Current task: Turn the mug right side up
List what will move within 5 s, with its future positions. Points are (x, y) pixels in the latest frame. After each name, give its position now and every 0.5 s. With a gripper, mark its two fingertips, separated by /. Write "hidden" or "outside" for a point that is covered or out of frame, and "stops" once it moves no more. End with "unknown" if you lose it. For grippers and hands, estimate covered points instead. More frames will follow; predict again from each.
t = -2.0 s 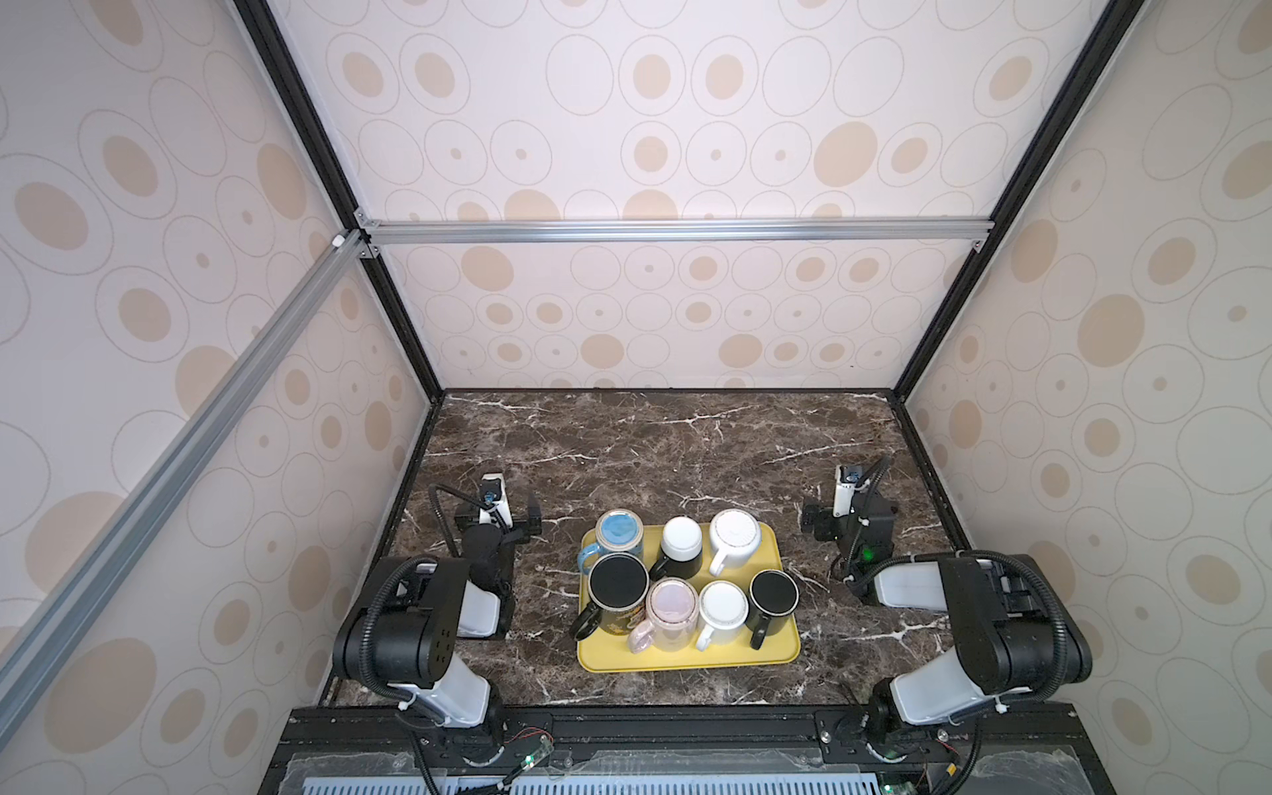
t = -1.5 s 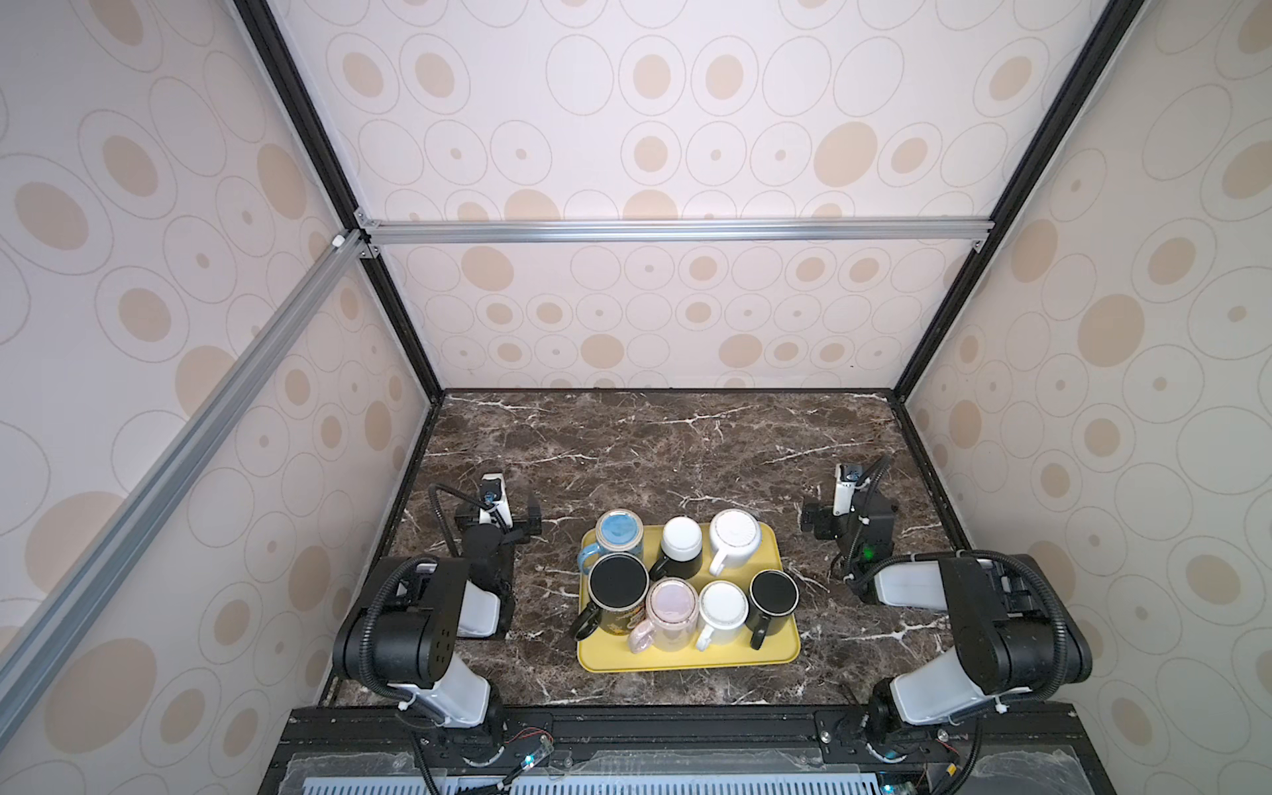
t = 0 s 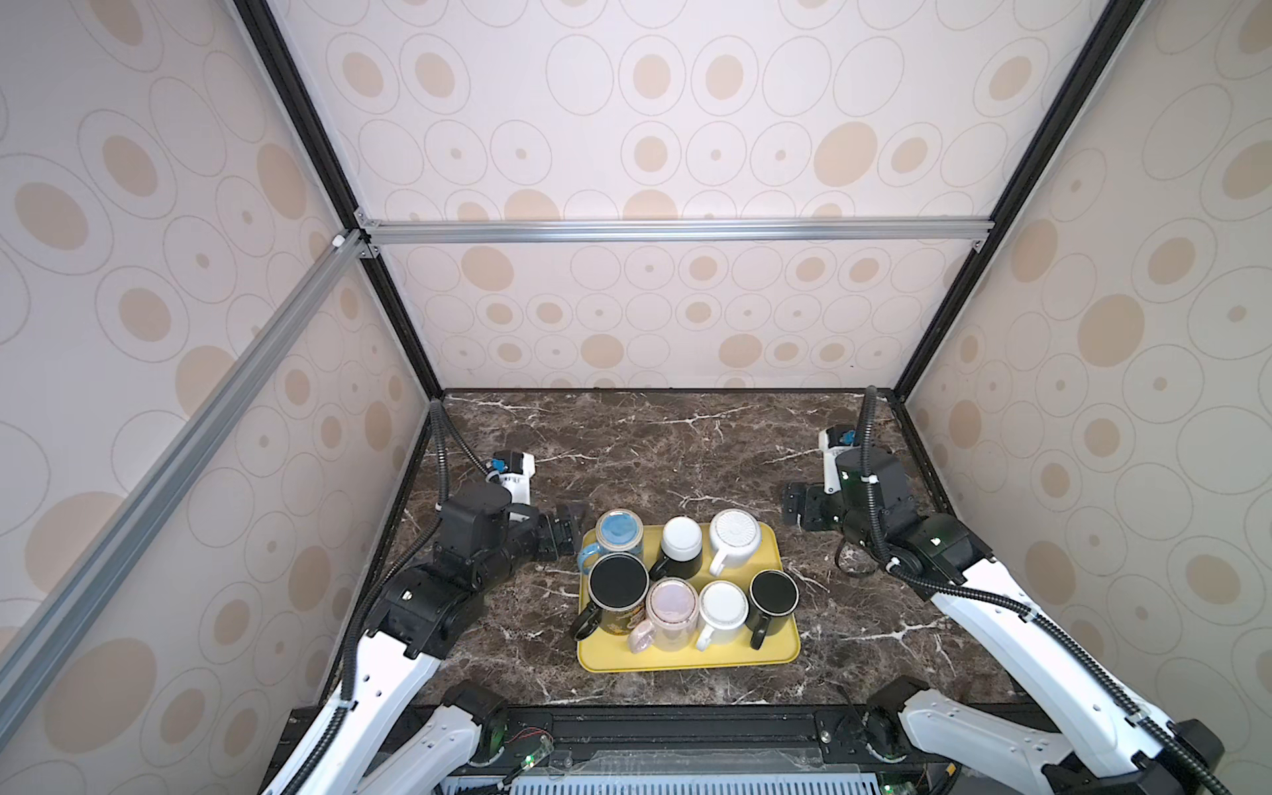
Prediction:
black skull mug with red interior: (618, 592) (618, 592) (618, 592) (620, 592) (622, 590) (622, 590) (622, 589) (624, 580) (626, 570) (632, 551) (648, 490)
robot's left gripper: (542, 513)/(585, 507) (543, 606)/(582, 600) (557, 611)/(596, 607) (587, 620)/(629, 622) (590, 622)/(618, 624) (590, 624)/(609, 627) (591, 622)/(612, 625) (598, 623)/(605, 624) (592, 622)/(600, 623) (608, 593)/(616, 595) (635, 539)/(643, 543)
robot's right gripper: (781, 487)/(831, 485) (761, 513)/(810, 502) (761, 519)/(808, 508) (760, 519)/(806, 507) (765, 521)/(811, 509) (765, 522)/(810, 512) (768, 523)/(812, 513) (768, 524)/(811, 515) (767, 524)/(809, 516) (765, 525)/(806, 517) (736, 516)/(774, 508)

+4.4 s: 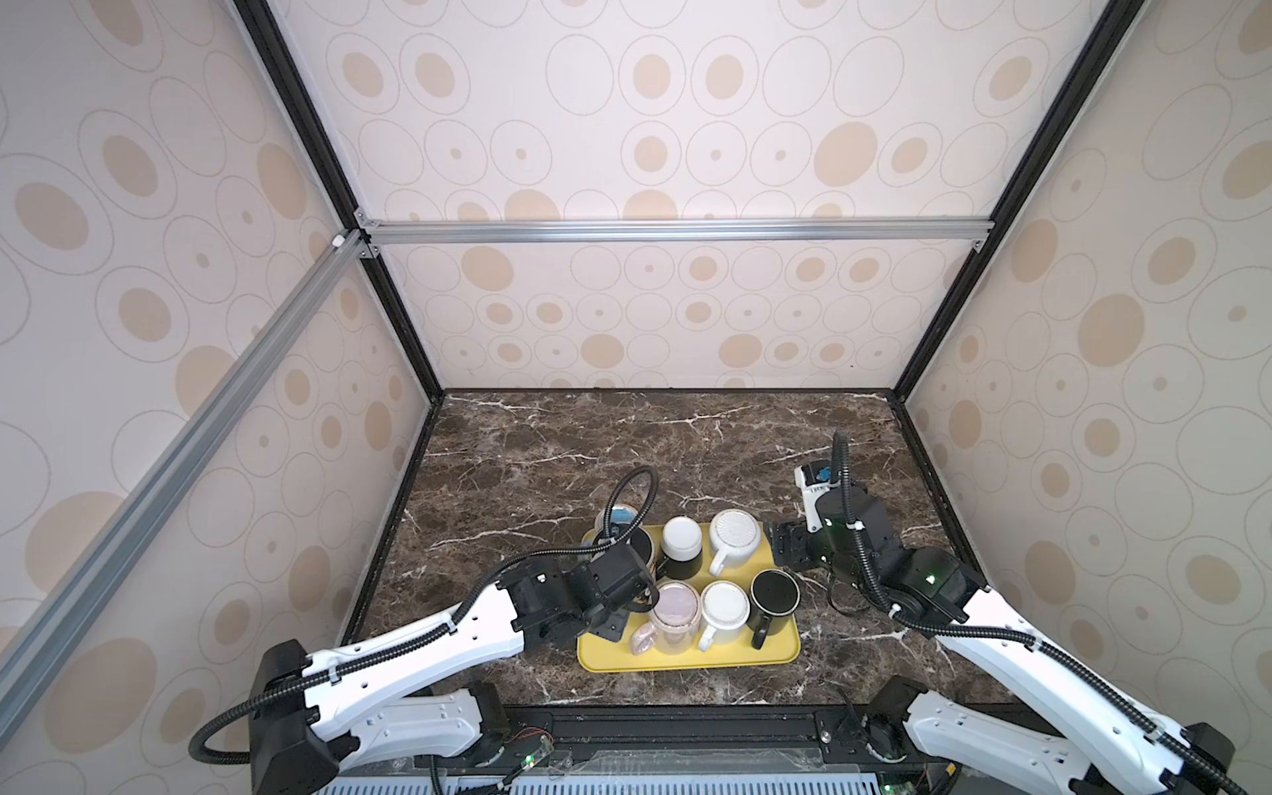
black skull mug with red interior: (628, 562) (646, 507) (654, 423) (672, 382) (688, 377) (700, 375) (698, 373) (706, 371) (744, 382) (769, 411) (780, 429)
robot's left gripper: (605, 603)/(613, 605) (624, 549)/(633, 552) (646, 464)/(654, 466) (665, 422)/(671, 422) (687, 417)/(690, 417) (697, 413)/(699, 413) (698, 411)/(699, 410) (578, 407)/(615, 391) (557, 453)/(599, 442) (553, 463)/(596, 454) (555, 469)/(597, 460)
robot's right gripper: (767, 524)/(808, 516) (742, 520)/(781, 511) (738, 500)/(764, 498) (735, 456)/(740, 458) (737, 421)/(732, 422) (714, 420)/(710, 422) (706, 416)/(705, 416) (697, 404)/(698, 406) (761, 421)/(767, 421) (776, 446)/(782, 446) (786, 454)/(791, 454)

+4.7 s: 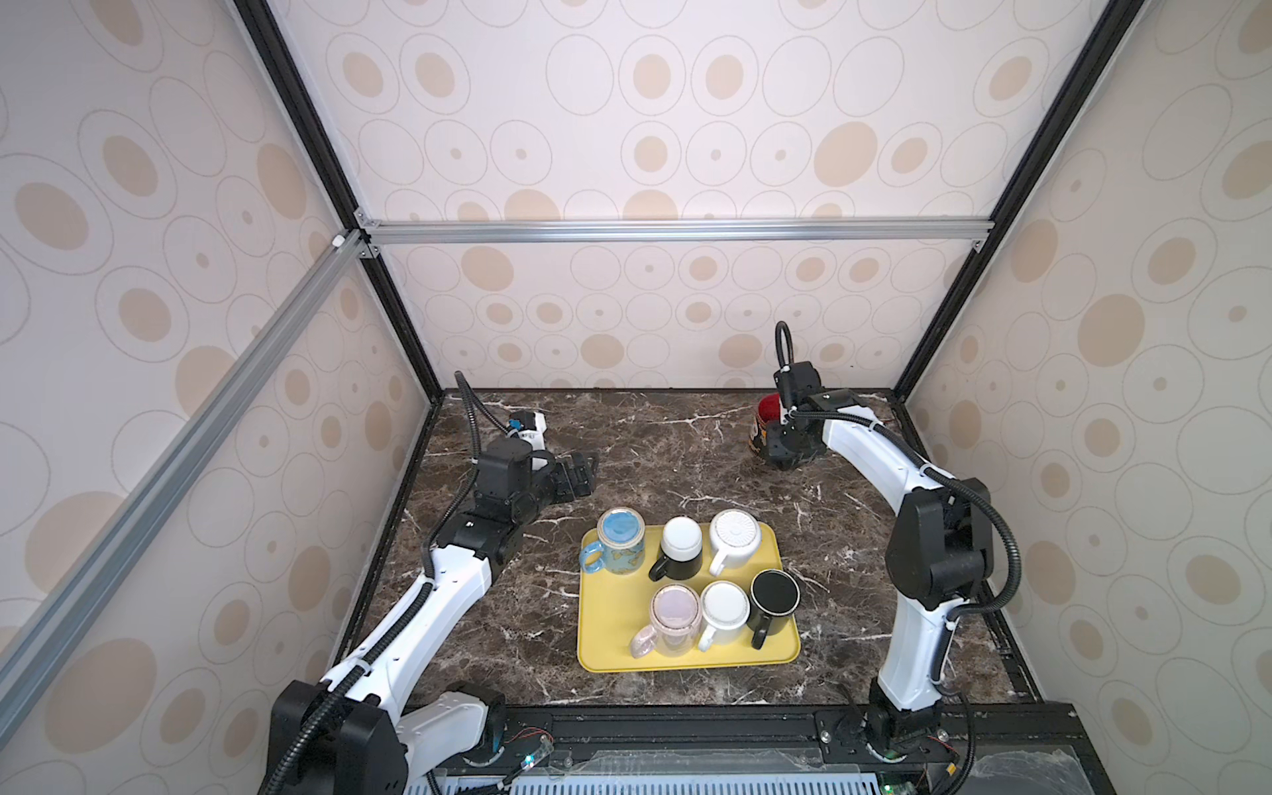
robot's left gripper: (554, 465)/(597, 456) (555, 471)/(598, 462) (555, 473)/(598, 464) (556, 477)/(599, 468) (546, 493)/(590, 487) (574, 528)/(615, 530) (589, 547)/(624, 552) (603, 564)/(632, 569) (600, 569)/(627, 574) (602, 564)/(627, 569) (604, 556)/(629, 562)
robot's right gripper: (782, 447)/(788, 447) (785, 457)/(791, 457) (783, 458)/(788, 458) (774, 441)/(802, 445) (748, 452)/(779, 446) (731, 498)/(756, 485) (734, 503)/(755, 491) (739, 506)/(760, 496) (738, 504)/(757, 495) stops

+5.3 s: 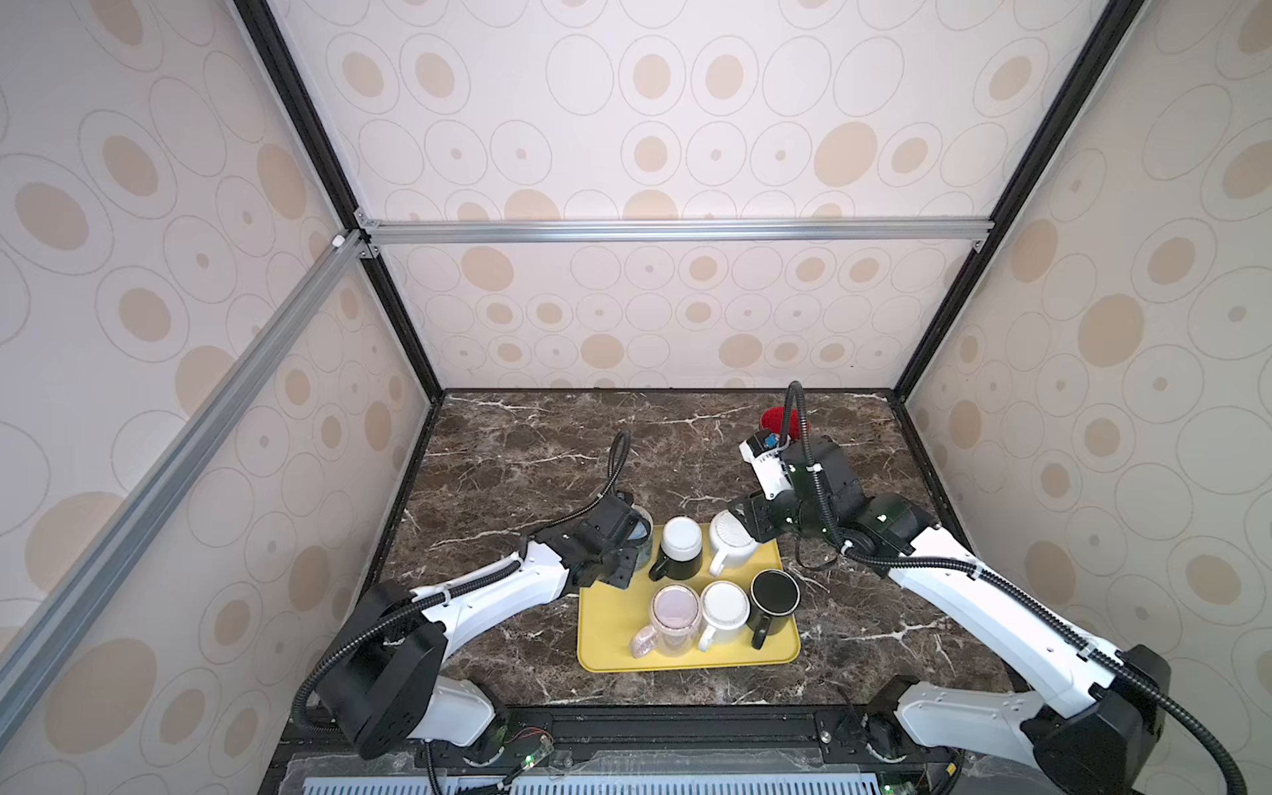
blue butterfly mug: (628, 541) (628, 541) (628, 540) (626, 537) (621, 510) (640, 450) (644, 432) (648, 415) (652, 405) (649, 402) (641, 400)
robot's left gripper: (608, 556)/(630, 561) (611, 558)/(628, 563) (615, 559)/(623, 561) (610, 556)/(618, 558) (608, 535)/(616, 537) (631, 474)/(640, 476) (634, 435)/(641, 435) (646, 436)/(650, 435) (655, 439)/(657, 438) stops
robot's right gripper: (730, 505)/(746, 498) (727, 503)/(743, 497) (725, 503)/(740, 497) (716, 507)/(730, 502) (708, 505)/(721, 500) (707, 492)/(723, 487) (699, 485)/(713, 482) (688, 466)/(693, 466) (679, 437)/(678, 438) (666, 431)/(664, 433) (657, 427)/(656, 428)

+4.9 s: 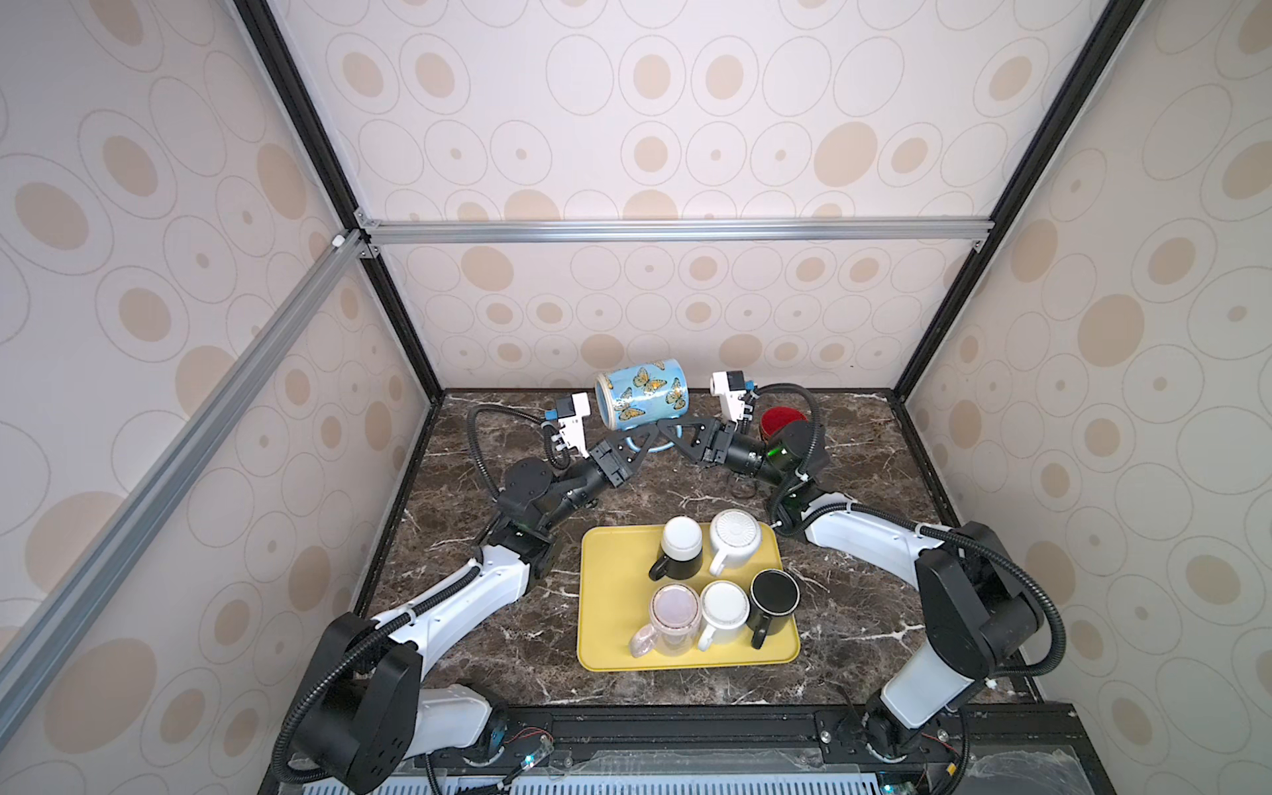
blue butterfly mug: (642, 397) (640, 406) (644, 415) (665, 426) (702, 434) (731, 431) stops
robot's left gripper: (657, 434)/(659, 433) (649, 442)/(662, 436) (617, 447)/(650, 439) (577, 462)/(621, 451) (573, 470)/(619, 463) (573, 476)/(619, 469) (572, 478)/(618, 471) stops
robot's right gripper: (657, 427)/(656, 428) (652, 434)/(652, 435) (661, 434)/(662, 436) (671, 446)/(674, 448) (710, 450)/(717, 451) (737, 448)/(744, 448) (730, 444)/(737, 443) (731, 451)/(738, 449) (732, 450)/(739, 449) (725, 447)/(746, 443) (722, 426)/(757, 421)

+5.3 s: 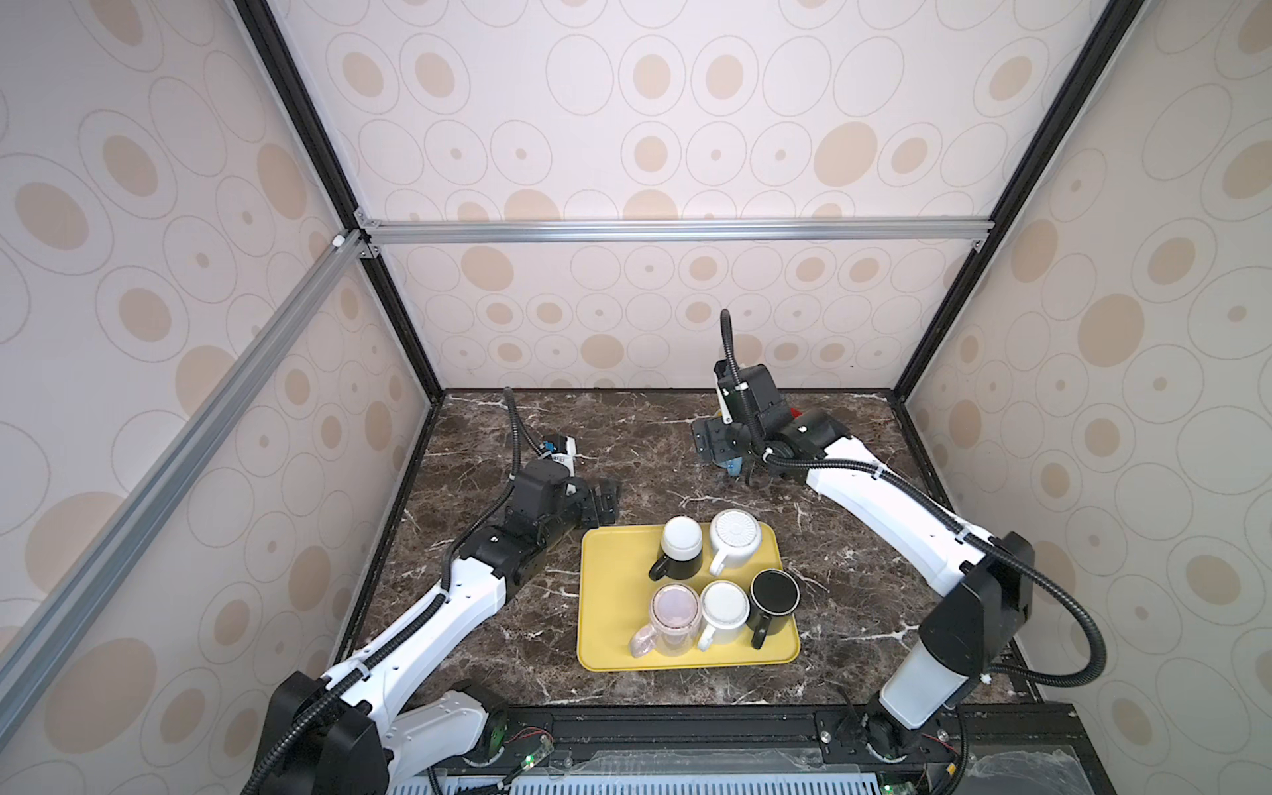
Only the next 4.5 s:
robot's left gripper: (572, 490)/(618, 484) (577, 508)/(623, 505) (592, 544)/(636, 547) (612, 580)/(644, 586) (609, 605)/(647, 620) (615, 623)/(656, 646) (631, 624)/(669, 648) (634, 632)/(660, 650) (640, 632)/(655, 643) (640, 627)/(648, 633)
robot's right gripper: (700, 434)/(749, 419) (681, 471)/(728, 448) (665, 537)/(710, 508) (673, 544)/(720, 520) (673, 545)/(719, 522) (674, 548)/(719, 524) (679, 552)/(724, 529) stops

